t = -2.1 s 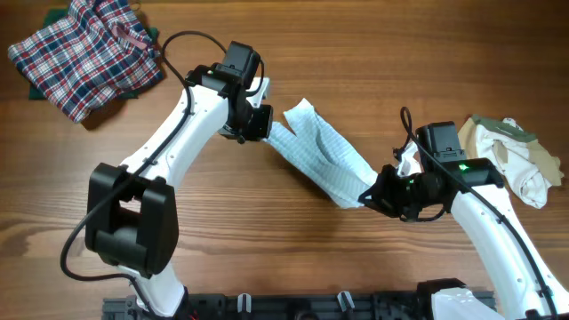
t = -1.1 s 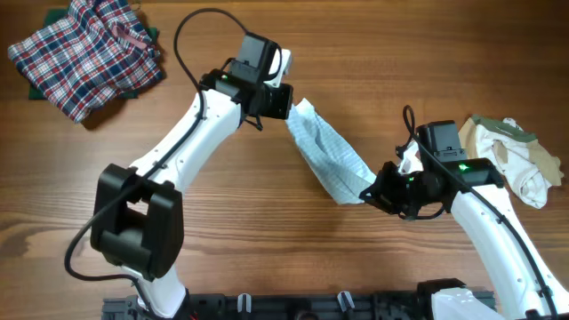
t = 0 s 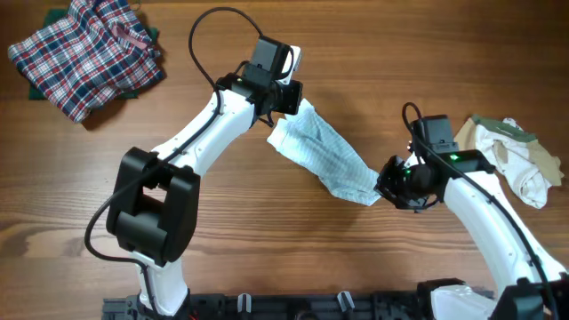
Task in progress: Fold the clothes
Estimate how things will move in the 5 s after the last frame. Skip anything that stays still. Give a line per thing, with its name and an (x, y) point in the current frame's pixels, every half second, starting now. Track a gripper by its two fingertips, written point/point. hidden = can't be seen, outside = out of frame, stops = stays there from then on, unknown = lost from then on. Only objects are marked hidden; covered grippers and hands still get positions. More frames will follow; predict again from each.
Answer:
light blue striped garment: (324, 154) (325, 154) (326, 155) (327, 155) (327, 155) (331, 155) (335, 155) (340, 156) (340, 154) (339, 151) (338, 148)
robot's left gripper: (291, 94)/(295, 95) (267, 117)/(297, 124) (272, 142)/(310, 139) (273, 154)/(310, 144) (277, 148)/(311, 136) (285, 139)/(291, 136) (289, 134)/(289, 134) (311, 106)/(311, 106) (305, 93)/(305, 93) (288, 97)/(316, 90) (251, 114)/(286, 107)
robot's right gripper: (375, 188)/(381, 193) (370, 177)/(403, 203) (370, 176)/(404, 200) (377, 163)/(412, 185) (378, 161)/(414, 182) (380, 157)/(418, 177) (387, 155)/(424, 177) (390, 156)/(427, 178) (390, 159)/(427, 181) (381, 158)/(416, 177) (346, 119)/(373, 120)

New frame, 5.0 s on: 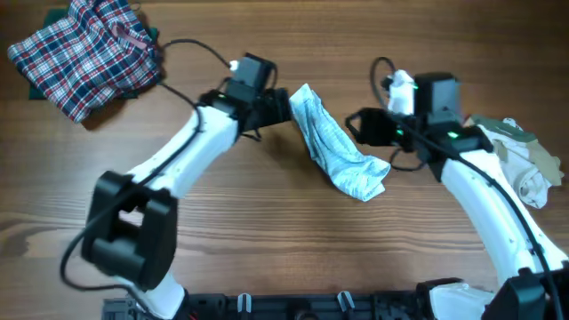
light blue striped garment: (338, 148) (338, 148) (338, 148) (338, 148) (339, 148) (342, 148) (346, 146) stops
robot's left gripper: (251, 114)/(286, 107) (211, 130)/(250, 116) (211, 130)/(250, 116) (211, 130)/(250, 116) (211, 130)/(250, 116) (211, 130)/(250, 116) (211, 130)/(250, 116) (211, 130)/(250, 116) (211, 130)/(250, 116) (287, 108)/(310, 108) (320, 89)/(320, 89)
robot's right gripper: (346, 119)/(373, 120) (328, 118)/(355, 113) (318, 136)/(341, 127) (323, 134)/(336, 129) (329, 136)/(333, 134) (341, 127)/(342, 127) (352, 124)/(366, 119) (359, 122)/(383, 117) (348, 152)/(348, 151) (362, 162)/(362, 162) (354, 168)/(354, 168)

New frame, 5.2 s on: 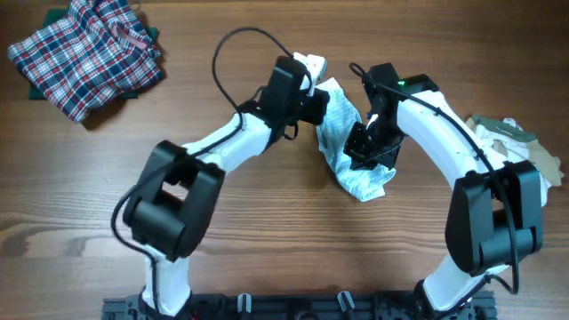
light blue striped garment: (349, 145) (349, 145) (349, 143) (338, 141) (315, 149) (311, 154) (309, 155) (307, 155) (307, 155) (303, 156) (295, 157)
robot's left gripper: (329, 98)/(329, 98) (337, 108)/(337, 108) (325, 112)/(325, 112) (310, 112)/(310, 112) (270, 131)/(270, 130) (281, 142)/(281, 142) (273, 119)/(274, 119) (267, 127)/(267, 127) (266, 136)/(268, 135) (259, 145)/(264, 142) (247, 153)/(249, 151)
robot's right gripper: (352, 168)/(352, 168) (352, 164)/(352, 164) (352, 162)/(352, 162) (352, 161)/(352, 161) (351, 159)/(351, 159) (355, 158)/(355, 158) (337, 157)/(337, 157) (337, 169)/(337, 169) (348, 176)/(349, 177) (361, 172)/(363, 173) (371, 158)/(371, 158)

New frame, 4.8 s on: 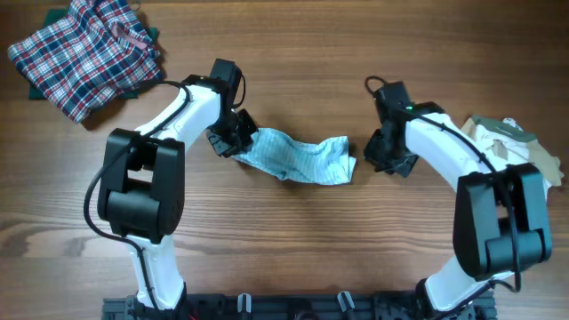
light blue striped garment: (295, 157) (295, 157) (298, 155) (301, 153) (306, 151) stops
robot's left gripper: (247, 152)/(250, 151) (248, 153)/(250, 152) (248, 153)/(251, 151) (248, 153)/(252, 150) (256, 155)/(261, 151) (253, 152)/(256, 150) (258, 146)/(264, 143) (263, 146)/(263, 146) (264, 153)/(264, 153) (264, 156)/(264, 156) (258, 155)/(260, 155)
robot's right gripper: (381, 165)/(382, 166) (338, 137)/(339, 137) (326, 166)/(326, 166) (339, 165)/(341, 166) (354, 154)/(358, 155) (360, 141)/(370, 144) (351, 131)/(351, 131) (335, 148)/(336, 148) (334, 150)/(334, 150) (330, 139)/(332, 139) (338, 135)/(339, 135)

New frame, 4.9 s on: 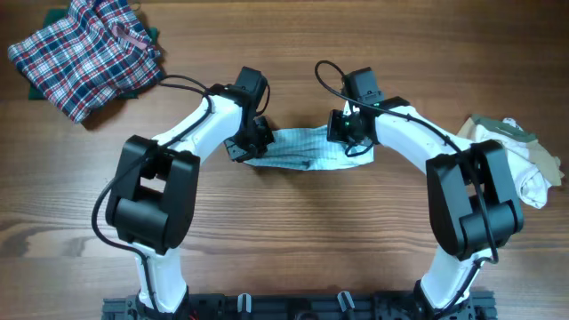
light blue striped garment: (309, 148) (308, 149) (307, 149) (308, 149) (309, 149) (311, 148) (313, 148) (316, 148) (319, 148) stops
robot's left gripper: (259, 155)/(261, 154) (255, 154)/(255, 154) (249, 139)/(254, 138) (258, 144)/(260, 143) (259, 149)/(260, 148) (253, 150)/(254, 150) (254, 145)/(255, 144) (256, 157)/(257, 157) (256, 157)/(257, 157) (250, 158)/(252, 157) (232, 146)/(269, 133)
robot's right gripper: (336, 135)/(337, 135) (346, 134)/(347, 134) (347, 142)/(352, 142) (348, 147)/(348, 147) (353, 156)/(354, 156) (367, 155)/(367, 155) (367, 141)/(367, 141) (346, 136)/(346, 136) (356, 139)/(357, 139) (356, 122)/(373, 124) (374, 117)/(415, 129)

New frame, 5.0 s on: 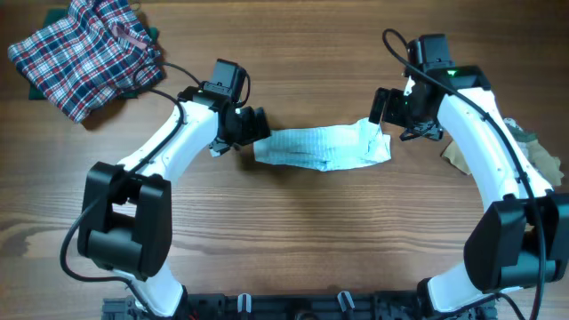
light blue striped garment: (324, 147) (324, 147) (327, 147) (324, 147) (291, 147) stops
robot's left gripper: (232, 146)/(269, 133) (250, 151)/(284, 138) (265, 153)/(295, 143) (273, 156)/(274, 156) (223, 157)/(224, 157) (239, 142)/(241, 142) (271, 140)/(273, 140) (280, 142)/(287, 141) (270, 146)/(292, 143) (238, 144)/(265, 137) (228, 144)/(258, 136)
robot's right gripper: (374, 117)/(415, 129) (374, 117)/(415, 129) (374, 117)/(415, 129) (374, 117)/(415, 129) (374, 117)/(415, 129) (374, 117)/(415, 129) (374, 117)/(415, 129) (373, 117)/(415, 129) (372, 118)/(414, 129) (333, 146)/(365, 154) (312, 147)/(346, 152)

